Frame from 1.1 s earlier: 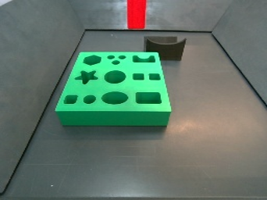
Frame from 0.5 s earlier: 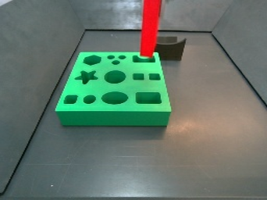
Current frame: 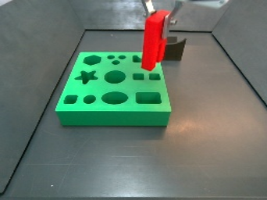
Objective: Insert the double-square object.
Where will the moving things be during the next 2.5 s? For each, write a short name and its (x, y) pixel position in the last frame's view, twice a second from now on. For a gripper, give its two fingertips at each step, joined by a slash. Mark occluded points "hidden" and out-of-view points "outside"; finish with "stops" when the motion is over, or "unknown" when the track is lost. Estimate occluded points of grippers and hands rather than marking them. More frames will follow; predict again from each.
red double-square peg: (155, 40) (154, 51) (153, 52) (152, 53) (150, 55) (150, 65)
robot gripper: (148, 34)/(164, 38) (151, 46)/(162, 51) (152, 48)/(158, 53) (154, 49)/(155, 55) (152, 51)/(153, 57) (151, 61)/(152, 67)

